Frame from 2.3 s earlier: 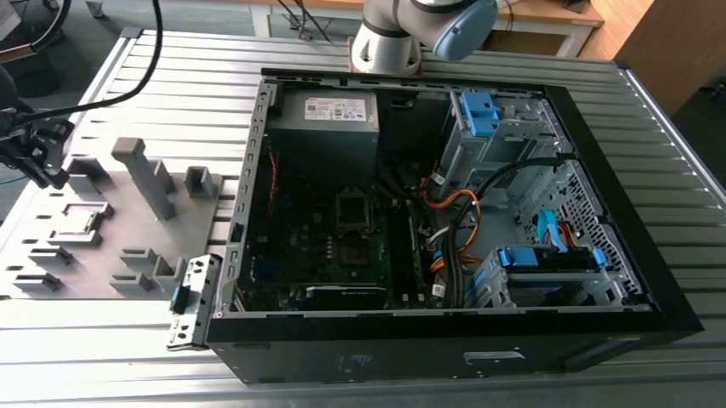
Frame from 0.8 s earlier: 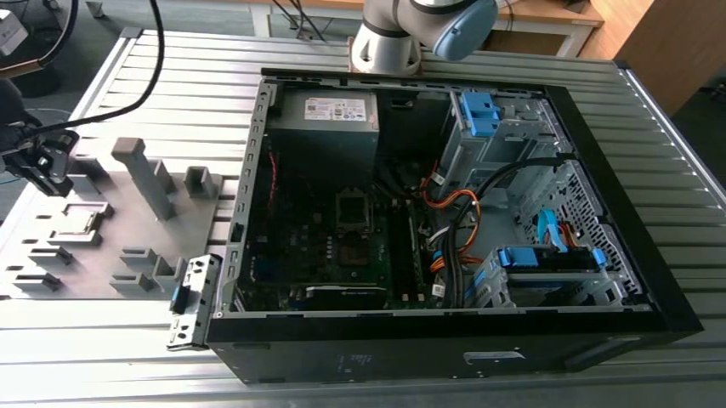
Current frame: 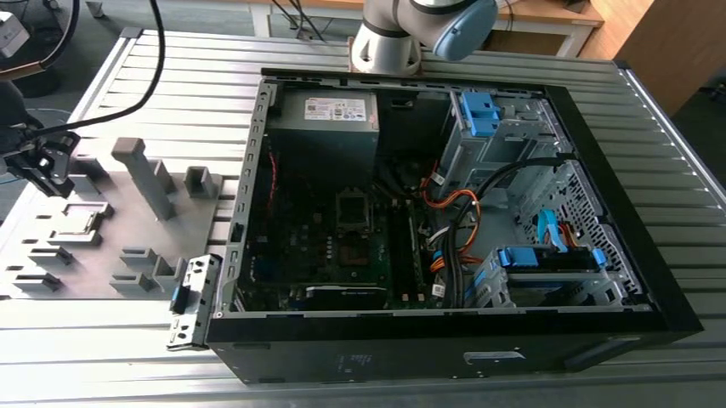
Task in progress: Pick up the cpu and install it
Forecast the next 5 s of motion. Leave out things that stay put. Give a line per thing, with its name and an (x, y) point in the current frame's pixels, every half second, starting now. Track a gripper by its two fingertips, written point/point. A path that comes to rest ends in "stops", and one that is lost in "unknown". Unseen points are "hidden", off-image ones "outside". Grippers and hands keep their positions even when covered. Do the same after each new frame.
gripper: (73, 201)/(61, 201) (73, 201)/(61, 201) (73, 201)/(61, 201) (73, 201)/(61, 201) (76, 202)/(58, 201) (83, 201)/(50, 200) (86, 202)/(48, 201) (87, 206)/(50, 205) (88, 211)/(51, 210) (90, 215)/(54, 214) (93, 220)/(57, 219)

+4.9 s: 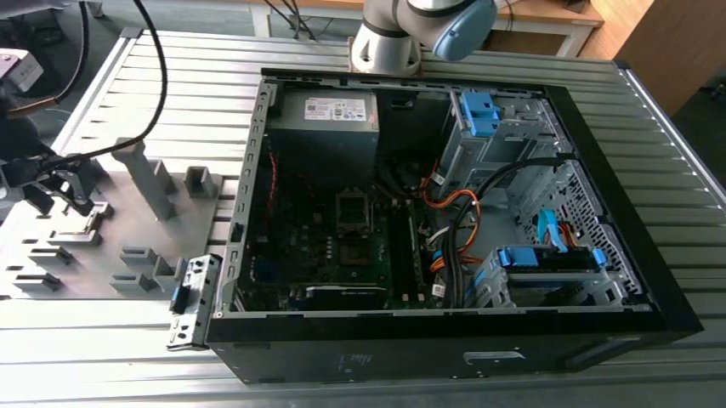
gripper: (92, 219)/(56, 218) (95, 223)/(60, 222) (97, 226)/(62, 225) (98, 226)/(63, 225) (101, 226)/(60, 225) (101, 226)/(61, 224) (101, 226)/(61, 225) (101, 227)/(62, 226) stops

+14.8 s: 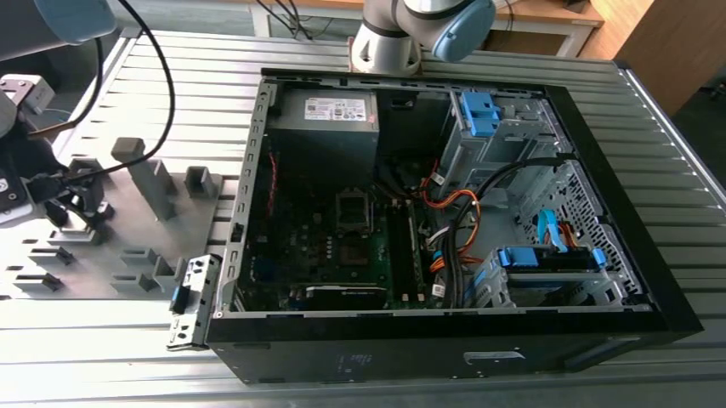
silver square CPU chip: (76, 221) (75, 221) (75, 220) (74, 220) (70, 217) (66, 212) (61, 208) (57, 204) (55, 202) stops
gripper: (100, 231)/(72, 231) (99, 230)/(71, 230) (99, 230)/(71, 230) (99, 230)/(70, 230) (97, 227)/(68, 228) (93, 224)/(64, 224) (88, 219)/(59, 219) (83, 213)/(52, 213) (79, 209)/(48, 209) stops

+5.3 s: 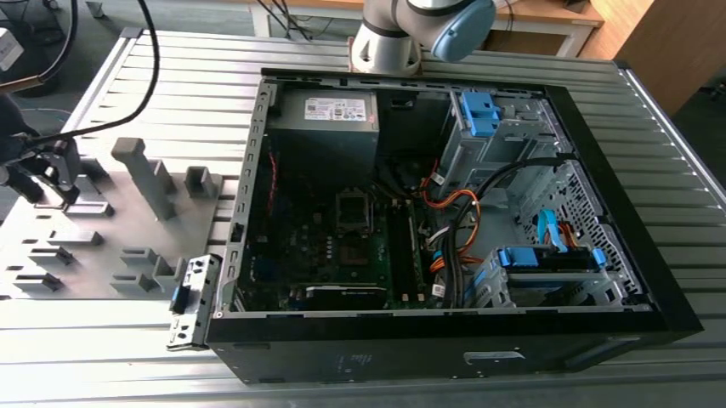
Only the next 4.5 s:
silver square CPU chip: (51, 198) (43, 190) (35, 182) (26, 173) (17, 165) (14, 161) (13, 159) (9, 154) (1, 145) hidden
gripper: (77, 208)/(46, 208) (71, 201)/(40, 201) (63, 192)/(30, 192) (53, 183)/(19, 183) (46, 175)/(11, 175) (42, 171)/(7, 171) (42, 171)/(6, 171) (39, 167)/(3, 167) (31, 159)/outside (22, 150)/outside

